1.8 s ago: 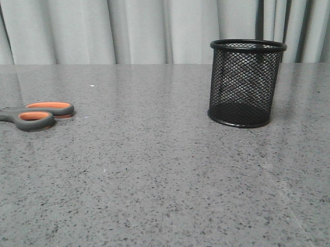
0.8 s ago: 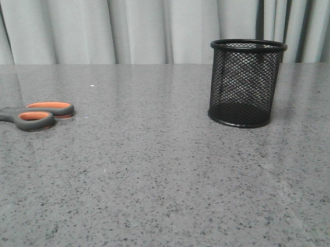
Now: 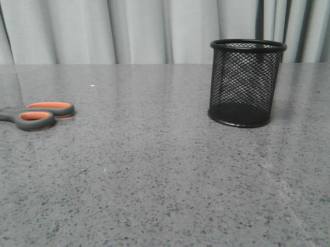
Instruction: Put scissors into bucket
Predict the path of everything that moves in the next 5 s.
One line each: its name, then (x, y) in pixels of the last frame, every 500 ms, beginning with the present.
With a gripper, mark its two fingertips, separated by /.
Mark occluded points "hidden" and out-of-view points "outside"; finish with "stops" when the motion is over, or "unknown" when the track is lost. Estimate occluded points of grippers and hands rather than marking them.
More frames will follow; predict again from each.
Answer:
gray and orange scissors: (34, 115) (34, 115) (34, 115) (34, 115) (34, 115) (34, 115) (34, 115) (34, 115) (36, 114) (41, 112) hidden
black robot gripper: outside outside outside (9, 63)/(0, 64) (9, 55)/(1, 61) (19, 87)/(5, 104) (2, 94)/(0, 105) (9, 104)/(0, 116) (13, 106)/(2, 118) (17, 107)/(6, 119) outside

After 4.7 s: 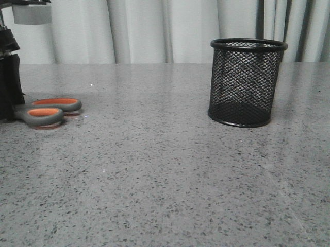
gray and orange scissors: (42, 111) hidden hidden hidden hidden hidden hidden (255, 11) (263, 23) (272, 37) (276, 42)

